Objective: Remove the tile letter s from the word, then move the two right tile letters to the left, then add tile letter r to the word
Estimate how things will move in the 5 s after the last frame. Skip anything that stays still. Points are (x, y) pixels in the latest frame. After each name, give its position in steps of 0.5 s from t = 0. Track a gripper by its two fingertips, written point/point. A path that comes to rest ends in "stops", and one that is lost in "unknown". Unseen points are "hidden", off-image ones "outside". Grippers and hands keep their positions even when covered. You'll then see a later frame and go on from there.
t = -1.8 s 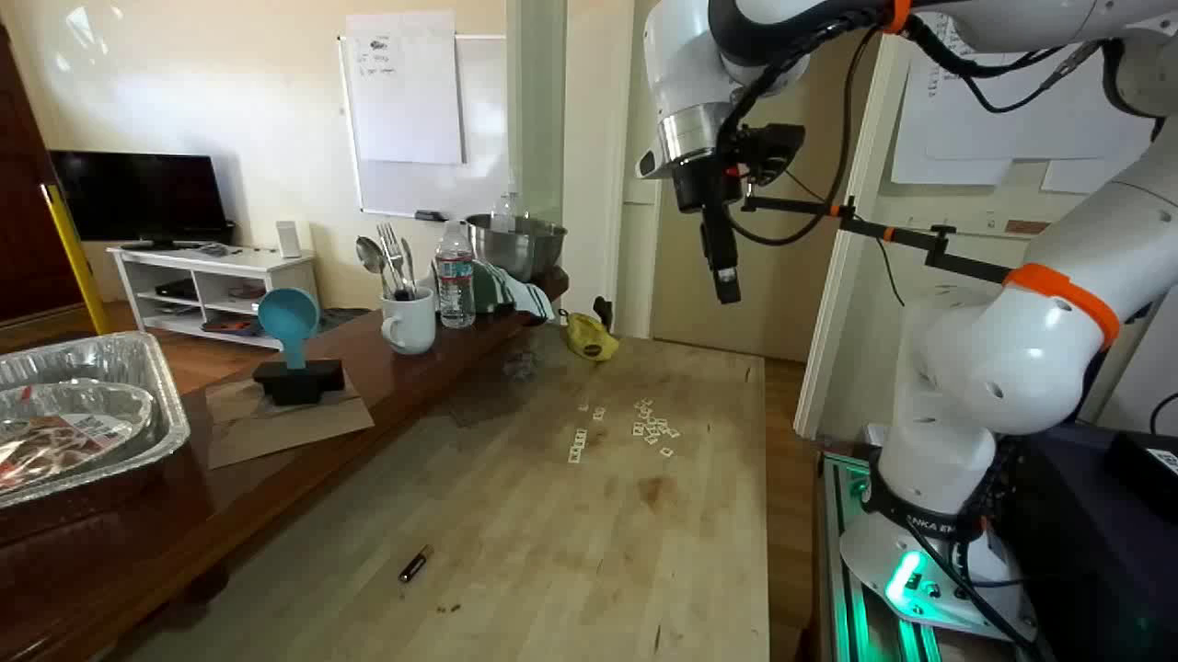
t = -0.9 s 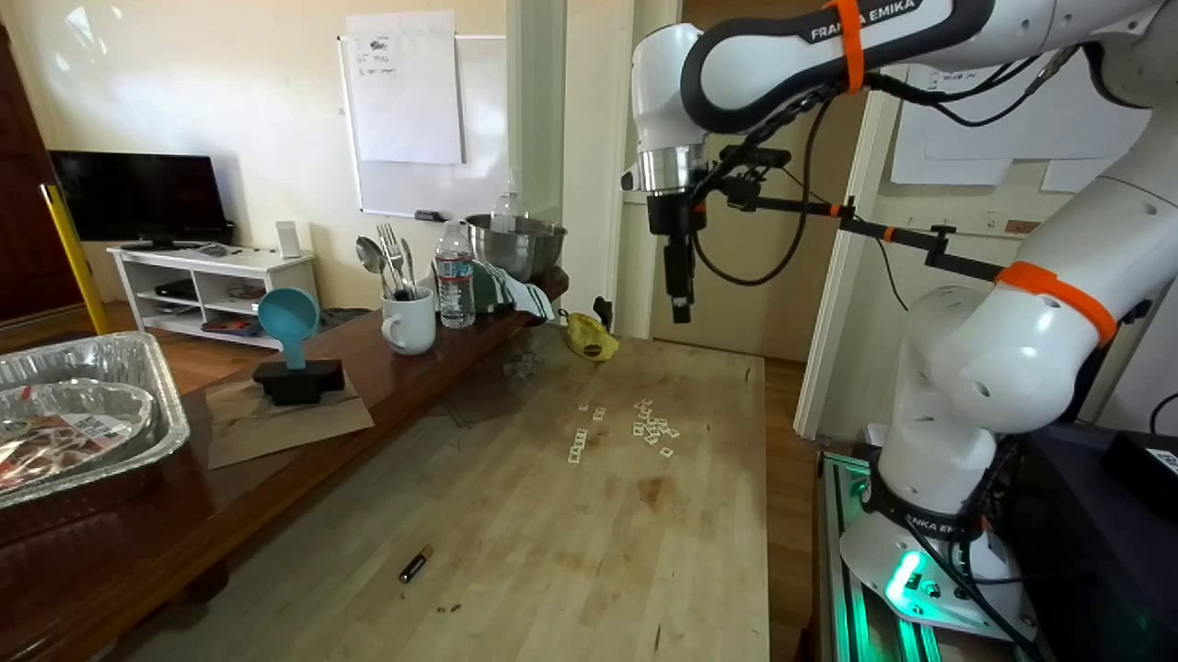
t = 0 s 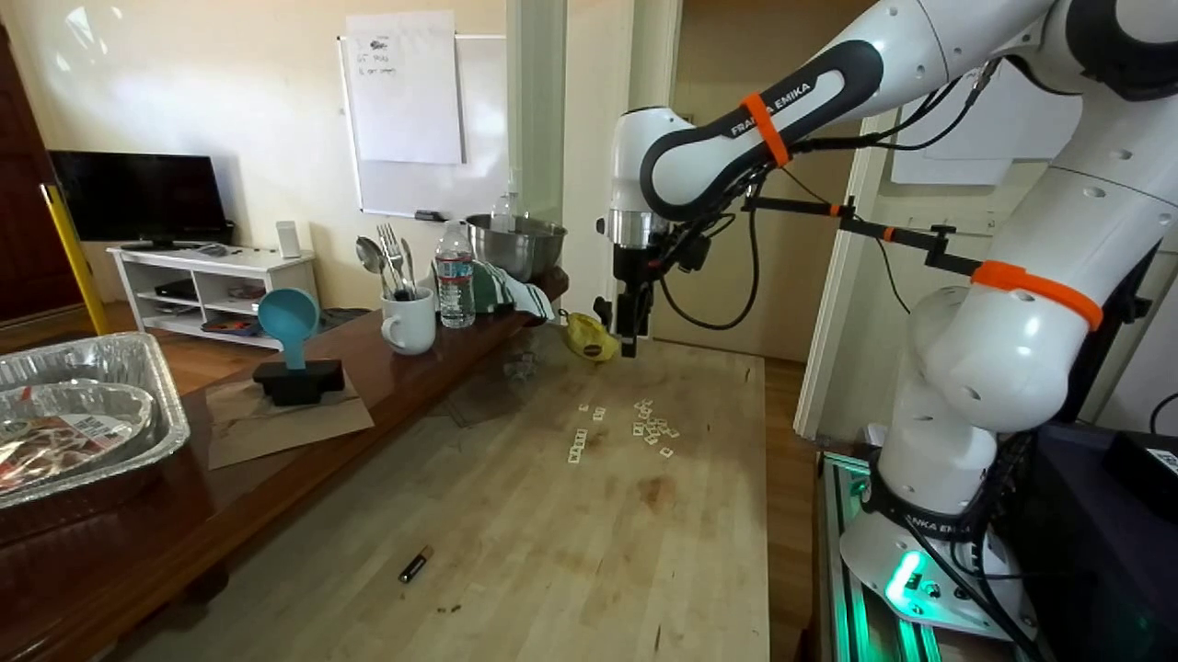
white letter tile S: (578, 445) (578, 445) (578, 445) (578, 445) (578, 445) (579, 445) (581, 445) (583, 445) (596, 442) (610, 438) (624, 435)
gripper: (641, 335)/(630, 356) (630, 357)/(637, 382) (613, 384)/(619, 408) (602, 419)/(603, 430) (590, 431)/(590, 431) (584, 439)/(584, 439) (585, 442)/(585, 442) (586, 442)/(586, 442) (605, 440)/(605, 440) (632, 429)/(633, 430) (622, 406)/(622, 406)

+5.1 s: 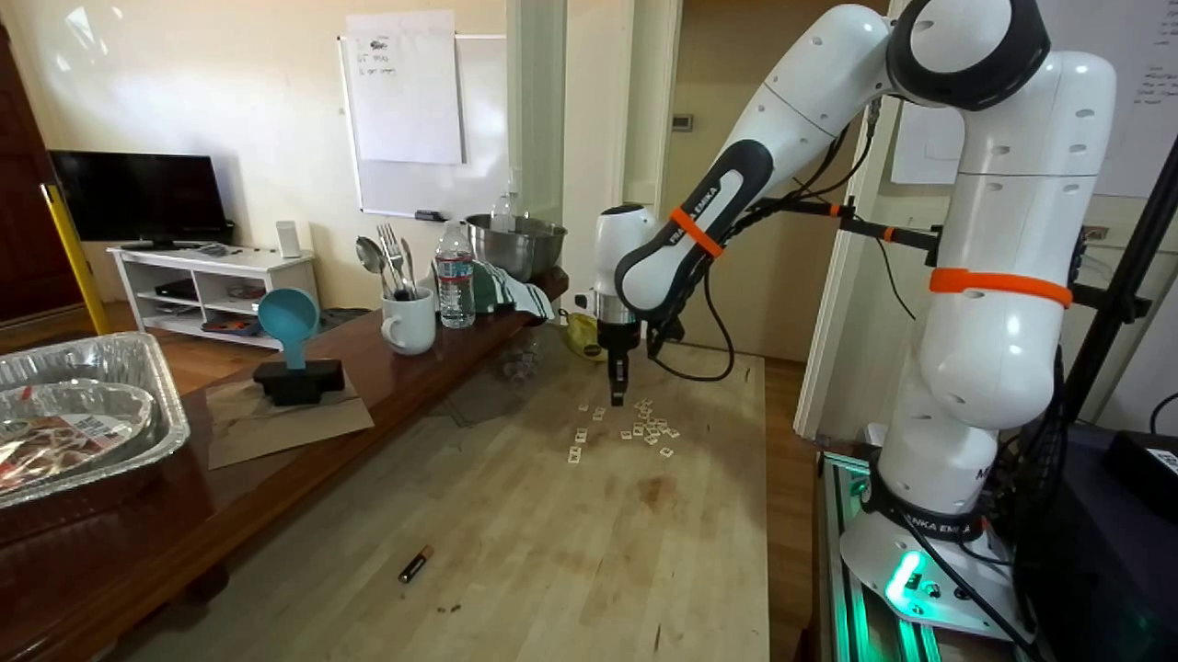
gripper: (617, 404)/(617, 404) (605, 415)/(605, 415) (593, 426)/(593, 427) (581, 422)/(581, 423) (580, 429)/(580, 429) (579, 431)/(579, 431) (577, 433)/(577, 433) (576, 434)/(576, 434) (575, 435)/(575, 435) (573, 434)/(573, 434) (569, 424)/(569, 424)

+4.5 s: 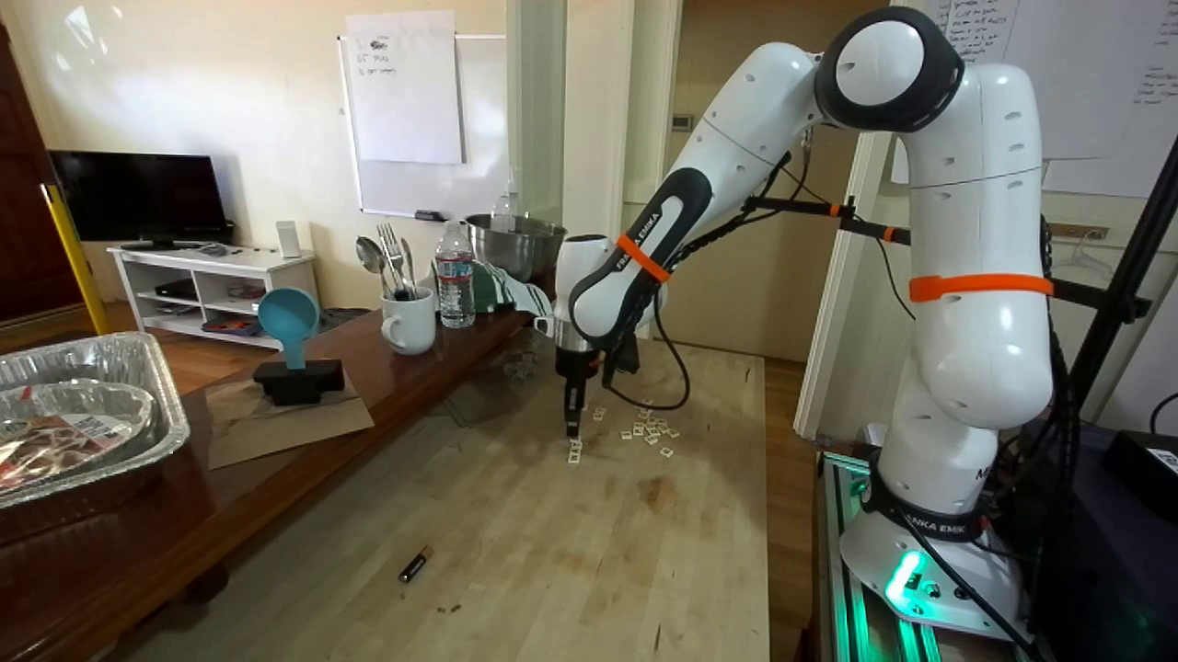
gripper: (573, 434)/(573, 434) (569, 424)/(569, 424) (580, 416)/(580, 416) (604, 410)/(604, 410) (632, 421)/(632, 421) (656, 426)/(656, 426) (654, 428)/(654, 428) (654, 431)/(654, 431) stops

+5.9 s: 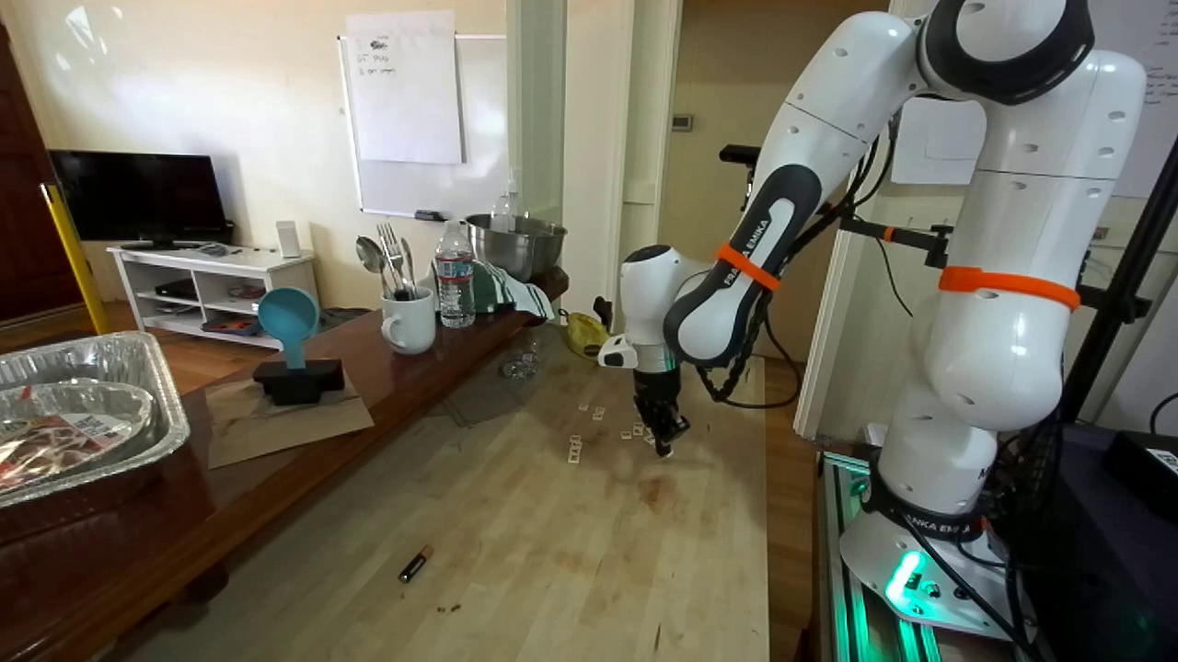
white letter tile R: (666, 452) (658, 454) (641, 453) (631, 450) (626, 449) (627, 449) (628, 449) (624, 446) (616, 442) (609, 438) (603, 435)
gripper: (663, 452)/(663, 452) (657, 453)/(657, 454) (637, 450)/(637, 450) (628, 449)/(629, 449) (621, 449)/(621, 450) (622, 447)/(623, 447) (625, 445)/(625, 446) (622, 444)/(622, 444) (612, 439)/(612, 440) (605, 435)/(605, 435) (601, 432)/(601, 432)

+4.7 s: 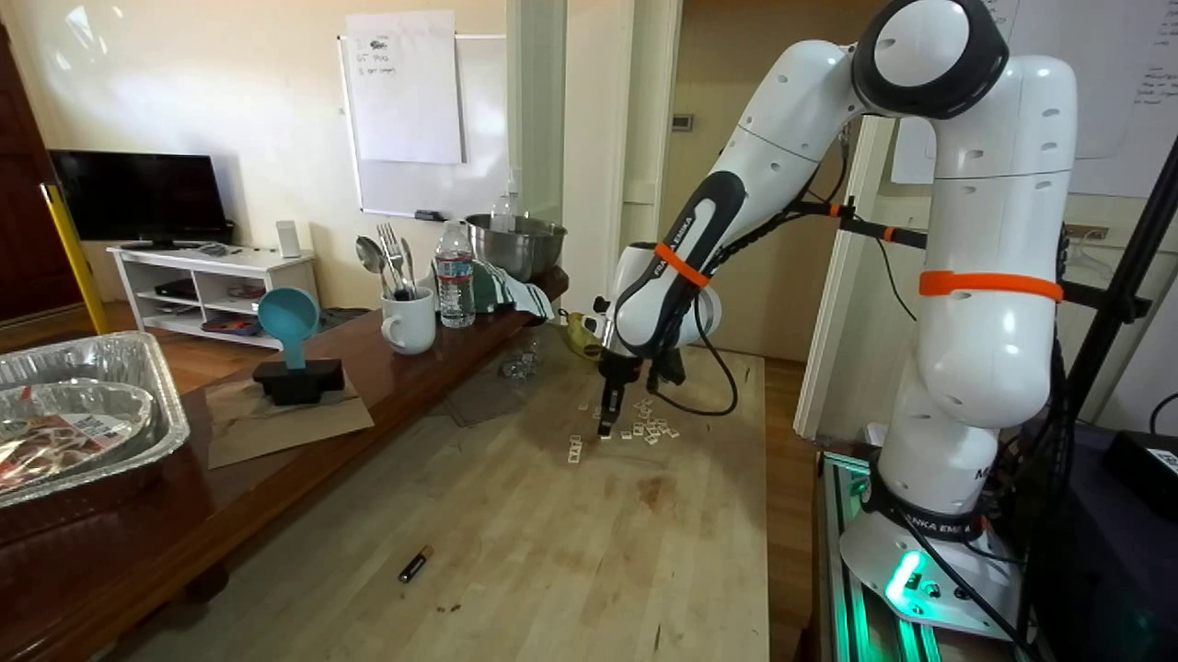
white letter tile R: (606, 436) (601, 434) (596, 432) (589, 432) (582, 432) stops
gripper: (603, 433)/(603, 433) (600, 431)/(600, 431) (596, 429)/(595, 429) (587, 429)/(587, 429) (581, 430)/(581, 430) stops

